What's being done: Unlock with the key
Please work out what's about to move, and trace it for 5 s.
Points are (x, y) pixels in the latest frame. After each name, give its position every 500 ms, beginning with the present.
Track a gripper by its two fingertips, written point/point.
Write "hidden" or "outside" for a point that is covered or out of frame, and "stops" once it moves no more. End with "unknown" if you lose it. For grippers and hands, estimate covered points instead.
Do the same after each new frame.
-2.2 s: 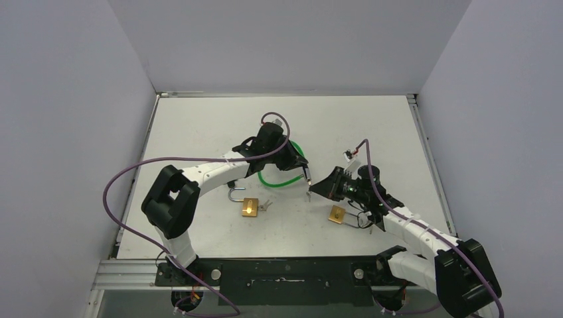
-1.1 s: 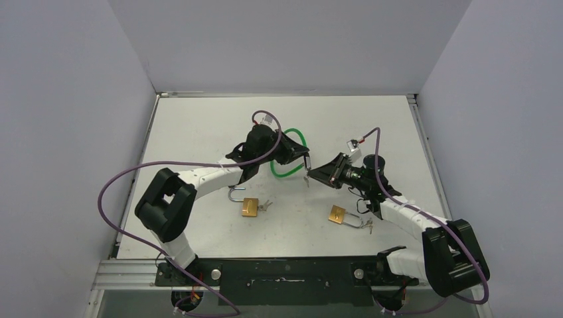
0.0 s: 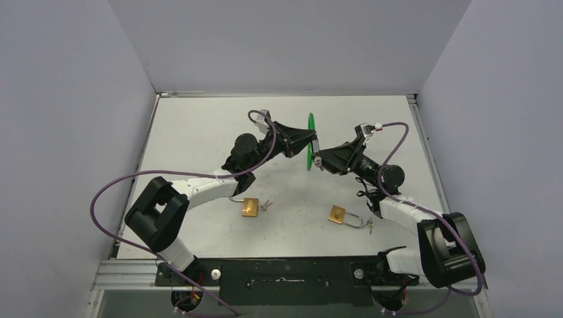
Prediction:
green cable lock: (312, 142) (313, 146) (314, 148) (314, 147) (312, 146) (310, 151) (313, 157) (314, 153) (317, 152) stops
robot's left gripper: (316, 133)/(316, 133) (317, 136)/(317, 135) (318, 136)/(318, 136) (314, 135)/(314, 134) (305, 132)/(305, 132) (288, 141)/(288, 141) (287, 151)/(287, 151) (279, 157)/(282, 154) (264, 151)/(272, 147) (253, 141)/(265, 137) (247, 143)/(263, 144)
robot's right gripper: (318, 153)/(313, 155) (323, 158)/(327, 157) (308, 165)/(314, 158) (307, 159)/(308, 158) (313, 161)/(314, 160) (328, 156)/(330, 155) (338, 149)/(340, 149) (319, 157)/(321, 157) (309, 163)/(316, 161) (308, 162)/(324, 159) (347, 175)/(366, 183)

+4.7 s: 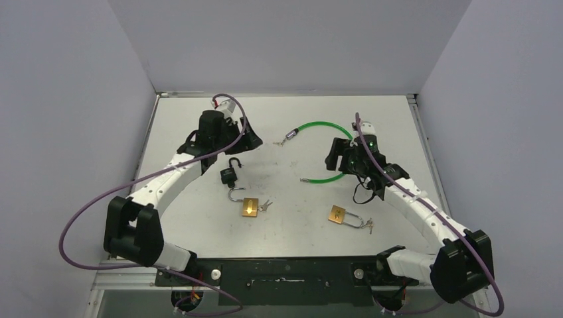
small silver keys on a ring: (369, 226) (369, 226) (369, 226) (369, 224) (366, 216) (341, 205) (327, 199) (320, 195) (315, 193) (309, 192) (302, 191)
robot's left gripper: (248, 144)/(262, 141) (249, 147)/(266, 150) (246, 153)/(264, 155) (246, 153)/(264, 156) (249, 154)/(266, 156) (277, 172)/(292, 174) (304, 192)/(315, 194) (311, 197)/(317, 198) (316, 197)/(316, 197) (314, 198)/(314, 198) (301, 189)/(301, 189)
robot's right gripper: (327, 160)/(346, 162) (361, 195)/(379, 206) (369, 220)/(375, 224) (367, 216)/(370, 219) (368, 210)/(371, 212) (345, 197)/(348, 200) (319, 189)/(321, 191) (315, 188)/(317, 190) (315, 188)/(317, 190) (310, 182)/(324, 194) (304, 184)/(314, 183)

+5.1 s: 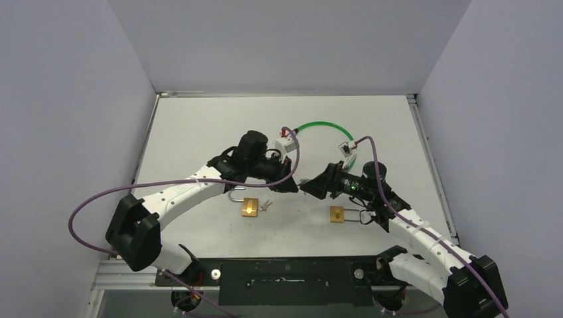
long-shackle brass padlock: (345, 214) (345, 214) (345, 214) (345, 214) (345, 214) (345, 214) (345, 214) (345, 214) (345, 214) (345, 214) (330, 212)
small silver keys on a ring: (301, 191) (294, 200) (289, 201) (289, 205) (292, 209) (330, 204) (368, 199) (379, 205) (377, 205) stops
robot's left gripper: (300, 190)/(300, 190) (290, 200)/(290, 200) (288, 203)/(288, 203) (286, 205)/(286, 205) (284, 201)/(285, 203) (290, 181)/(300, 195) (342, 199)/(350, 211) (350, 213)/(358, 219) (343, 204)/(350, 208) (339, 202)/(347, 209) (333, 205)/(333, 205)
robot's right gripper: (301, 187)/(309, 184) (292, 197)/(296, 187) (291, 201)/(292, 196) (289, 203)/(290, 202) (288, 203)/(288, 203) (331, 171)/(331, 171) (375, 187)/(375, 187) (383, 197)/(383, 197) (379, 198)/(379, 198) stops

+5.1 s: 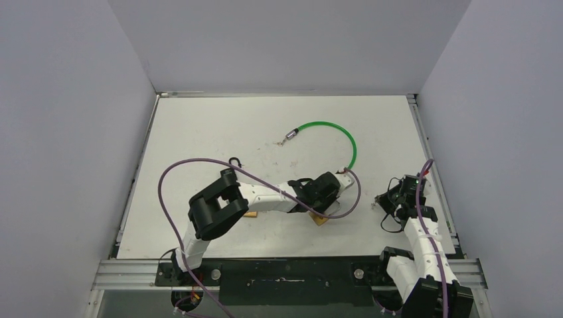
long-shackle brass padlock: (325, 212) (294, 203) (277, 197) (278, 198) (283, 198) (285, 198) (285, 191) (284, 181) stops
small silver keys on a ring: (374, 205) (363, 198) (343, 196) (340, 196) (340, 198) (339, 199) (325, 203) (302, 208) (294, 203) (293, 199) (293, 198)
robot's left gripper: (327, 205)/(327, 205) (291, 197)/(291, 197) (267, 194)/(280, 195) (270, 201)/(287, 202) (278, 202)/(295, 206) (280, 202)/(293, 204) (278, 197)/(290, 197) (282, 187)/(293, 182) (281, 186)/(291, 178) (283, 183)/(291, 174) (282, 183)/(290, 173)
robot's right gripper: (377, 198)/(377, 199) (364, 193)/(364, 193) (344, 191)/(344, 191) (341, 191)/(341, 191) (341, 194)/(341, 194) (341, 195)/(341, 195) (327, 195)/(327, 195) (298, 208)/(298, 208) (293, 199)/(294, 199) (291, 195)/(291, 195) (293, 193)/(293, 193)

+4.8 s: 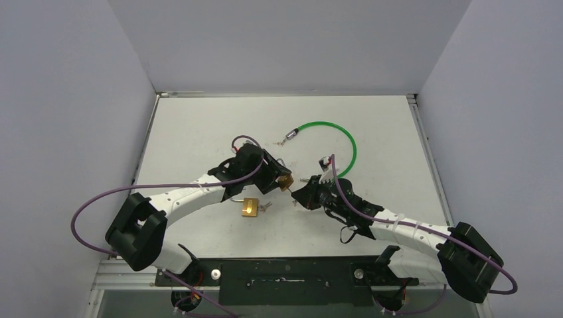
small silver keys on a ring: (293, 198) (293, 198) (291, 195) (290, 193) (289, 190) (288, 189) (287, 191) (285, 191) (283, 191) stops
robot's right gripper: (293, 194)/(293, 194) (292, 193)/(293, 193) (291, 191)/(291, 191) (289, 186)/(289, 186) (285, 181)/(285, 181) (286, 186)/(294, 185) (289, 187)/(292, 187) (287, 186)/(287, 186) (289, 180)/(289, 180) (291, 178)/(292, 183) (297, 163)/(308, 163)

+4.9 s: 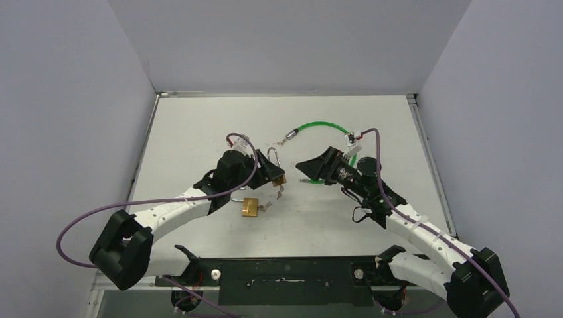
long-shackle brass padlock: (277, 171) (285, 171) (286, 185) (289, 194) (289, 191) (290, 192) (301, 207) (314, 212) (320, 208) stops
small silver keys on a ring: (280, 191) (274, 193) (270, 204) (274, 209) (273, 207) (277, 207) (288, 221) (299, 225) (304, 222) stops
robot's left gripper: (276, 176)/(284, 172) (282, 167)/(290, 175) (283, 179)/(288, 191) (290, 193)/(292, 205) (286, 186)/(291, 197) (285, 186)/(292, 195) (290, 207)/(298, 214) (311, 211)/(320, 217) (311, 201)/(325, 209) (295, 176)/(316, 184) (224, 144)/(253, 145)
robot's right gripper: (297, 166)/(307, 168) (293, 165)/(306, 164) (301, 177)/(312, 171) (301, 178)/(310, 168) (300, 186)/(303, 181) (304, 186)/(304, 186) (314, 203)/(315, 203) (336, 199)/(347, 206) (350, 193)/(363, 203) (358, 179)/(375, 193) (395, 151)/(420, 169)

